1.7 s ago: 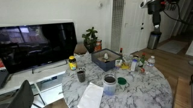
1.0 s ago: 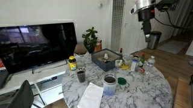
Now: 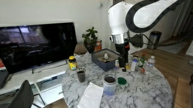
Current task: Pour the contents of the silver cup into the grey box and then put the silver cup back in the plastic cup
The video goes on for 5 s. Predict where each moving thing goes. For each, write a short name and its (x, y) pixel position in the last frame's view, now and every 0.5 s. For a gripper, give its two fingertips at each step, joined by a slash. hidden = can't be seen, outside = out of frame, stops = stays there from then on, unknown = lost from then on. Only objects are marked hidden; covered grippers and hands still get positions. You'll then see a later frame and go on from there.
gripper: (126, 63)/(124, 71) (119, 66)/(116, 73) (115, 72)/(111, 78) (113, 73)/(110, 78) (112, 74)/(110, 77) (112, 73)/(110, 77) (111, 75)/(110, 76) (110, 75)/(110, 75) stops

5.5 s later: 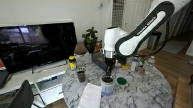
silver cup with blue stripes: (107, 85) (107, 85) (107, 85) (107, 84) (107, 84) (107, 82) (107, 77) (108, 70) (109, 63) (109, 59) (106, 52)
gripper: (110, 75)/(109, 78) (110, 75)/(110, 83) (109, 77)/(111, 85) (108, 78)/(109, 84) (108, 79)/(108, 83) (108, 81)/(108, 81) (106, 76)/(106, 76) (108, 71)/(108, 72) (109, 59)/(109, 60) (110, 55)/(110, 56) (106, 49)/(106, 49)

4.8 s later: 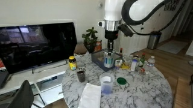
silver cup with blue stripes: (109, 59) (101, 41) (99, 40) (96, 41) (94, 41) (92, 38) (91, 34) (91, 30) (92, 26) (93, 22) (92, 23)
gripper: (109, 54)/(109, 55) (102, 36)/(101, 37) (97, 34)/(96, 34) (96, 35)/(96, 35) (95, 37)/(94, 37) (94, 34)/(94, 34) (95, 31)/(95, 30) (95, 27)/(95, 27) (97, 23)/(97, 22) (98, 20)/(98, 20) (97, 21)/(97, 21)

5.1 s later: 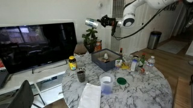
silver cup with blue stripes: (92, 23) (88, 22) (90, 28) (95, 39) (97, 44) (99, 49) (104, 56) (105, 59) (105, 65) (105, 71) (107, 75)
gripper: (97, 21)/(97, 21) (93, 19)/(93, 18) (92, 24)/(92, 24) (97, 35)/(97, 35) (101, 38)/(101, 39) (101, 45)/(101, 45) (106, 51)/(106, 51) (107, 53)/(107, 54) (109, 62)/(110, 62) (107, 67)/(107, 67) (109, 72)/(109, 72)

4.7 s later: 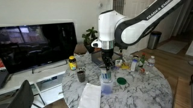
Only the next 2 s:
silver cup with blue stripes: (106, 73) (107, 76) (107, 84) stops
gripper: (107, 69)/(108, 69) (109, 73)/(109, 73) (105, 68)/(109, 73) (106, 53)/(110, 59) (107, 42)/(108, 46)

